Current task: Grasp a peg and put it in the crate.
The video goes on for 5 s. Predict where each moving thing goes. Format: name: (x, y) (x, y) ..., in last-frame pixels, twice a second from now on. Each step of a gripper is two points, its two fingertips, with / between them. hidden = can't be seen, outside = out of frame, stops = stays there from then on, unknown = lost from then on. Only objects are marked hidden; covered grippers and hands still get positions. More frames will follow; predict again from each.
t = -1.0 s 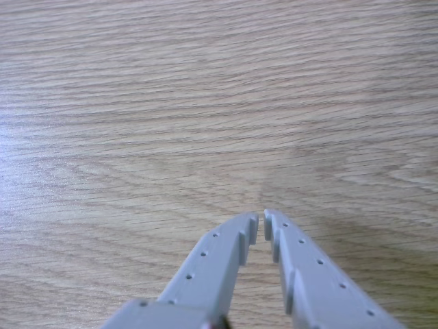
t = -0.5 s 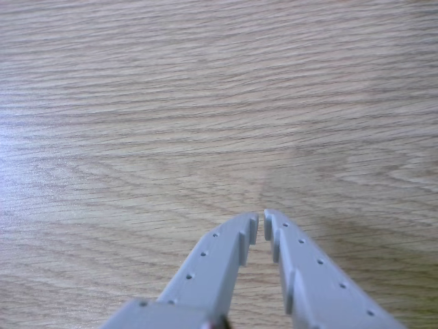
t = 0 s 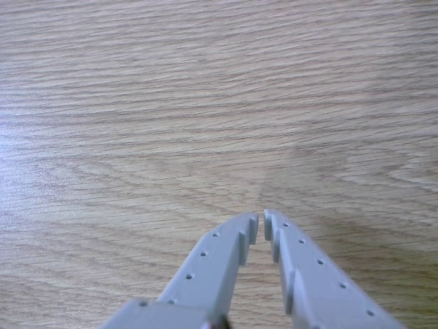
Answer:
blue clothes peg: hidden hidden hidden hidden hidden (265, 118) (246, 147) (222, 183) (209, 211) (240, 206) (252, 203)
white robot gripper: (255, 215)/(268, 211) (255, 215)/(268, 211) (255, 215)/(268, 211) (255, 215)/(268, 211) (254, 213)/(267, 211) (254, 215)/(267, 213) (229, 215)/(268, 213) (199, 213)/(269, 214) (182, 212)/(270, 214) (219, 212)/(269, 212) (233, 211)/(269, 211)

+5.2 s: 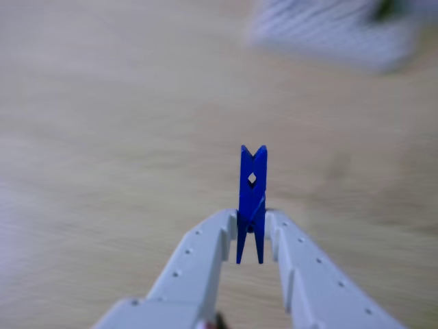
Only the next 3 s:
blue clothes peg: (252, 203) (252, 203) (252, 203) (252, 203) (255, 238) (260, 283) (259, 268)
white robot gripper: (233, 211)/(268, 210) (233, 211)/(268, 210) (233, 210)/(268, 210) (233, 211)/(268, 211) (218, 210)/(267, 211) (214, 210)/(267, 210) (255, 213)/(268, 210)

